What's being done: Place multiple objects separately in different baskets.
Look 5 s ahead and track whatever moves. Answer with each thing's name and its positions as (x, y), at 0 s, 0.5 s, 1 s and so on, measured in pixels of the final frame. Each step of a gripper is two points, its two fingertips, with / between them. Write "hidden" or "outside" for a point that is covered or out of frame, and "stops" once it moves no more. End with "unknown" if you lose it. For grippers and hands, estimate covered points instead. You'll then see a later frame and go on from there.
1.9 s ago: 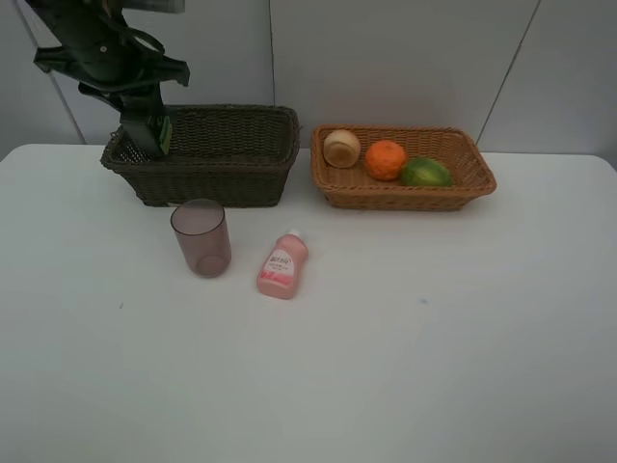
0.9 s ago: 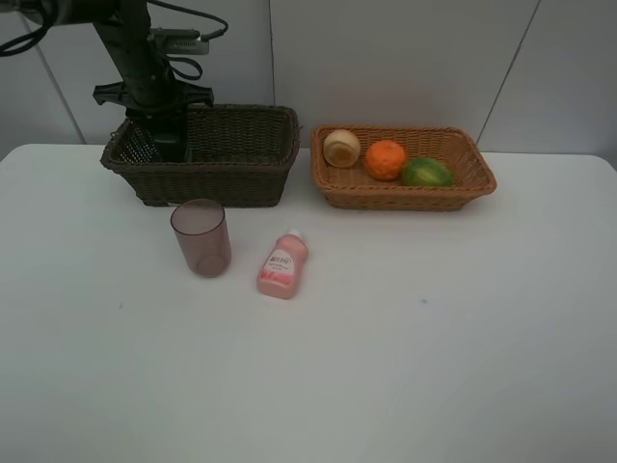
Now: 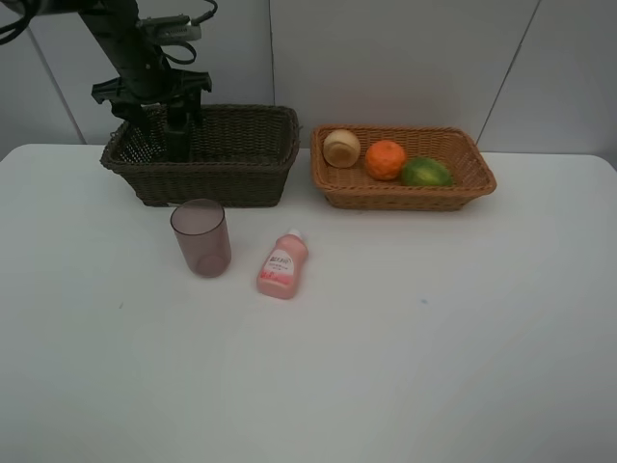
translucent purple cup: (202, 237) (202, 237) (202, 237) (202, 237) (202, 237) (202, 237) (200, 238) (196, 242) (195, 242) (194, 235) (201, 193)
gripper: (145, 131)/(199, 126) (175, 112)/(232, 113) (215, 122)/(268, 127) (198, 173)/(253, 194) (190, 200)/(245, 222) (189, 218)/(242, 243) (189, 237)/(241, 263) (193, 249)/(235, 272) (205, 252)/(221, 260) (205, 244)/(221, 253) (213, 197)/(228, 205)

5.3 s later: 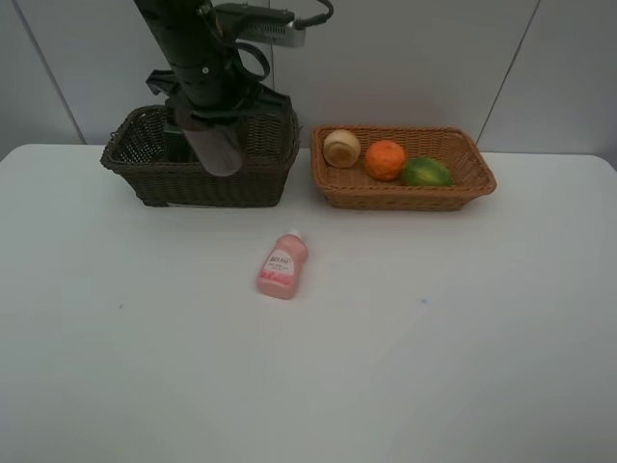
translucent purple cup: (211, 140) (215, 118) (225, 116) (240, 138) (247, 147) (249, 150) hidden hidden hidden hidden hidden
gripper: (223, 138)/(239, 145) (226, 119)/(243, 126) (235, 120)/(251, 126) (243, 137)/(264, 141) (238, 125)/(270, 130) (237, 135)/(285, 141) (244, 195)/(304, 204) (243, 220)/(305, 233) (254, 249)/(312, 261) (254, 268)/(310, 282) (255, 271)/(305, 284)

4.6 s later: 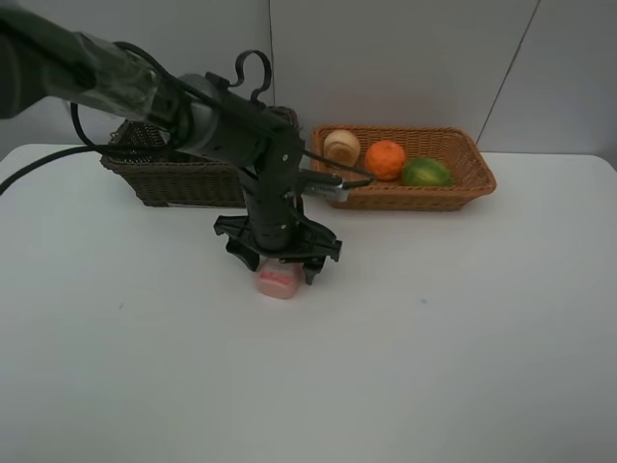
pink bottle with white cap: (282, 265) (281, 265) (280, 265) (272, 241) (246, 155) (218, 88) (198, 99) (195, 117) (206, 144) (215, 168) (209, 171)
gripper: (254, 271)/(309, 285) (255, 271)/(303, 284) (256, 271)/(299, 284) (249, 247)/(292, 260) (220, 162)/(266, 174) (190, 98)/(238, 108) (181, 112)/(218, 114) (184, 132)/(216, 131) (187, 141)/(220, 137) (184, 135)/(218, 128) (83, 137)/(139, 130)

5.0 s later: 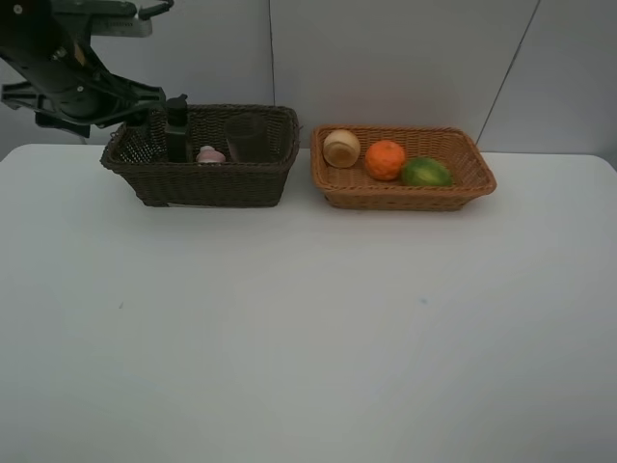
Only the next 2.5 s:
gripper: (83, 137)/(139, 130) (3, 207)/(26, 209) outside outside outside outside

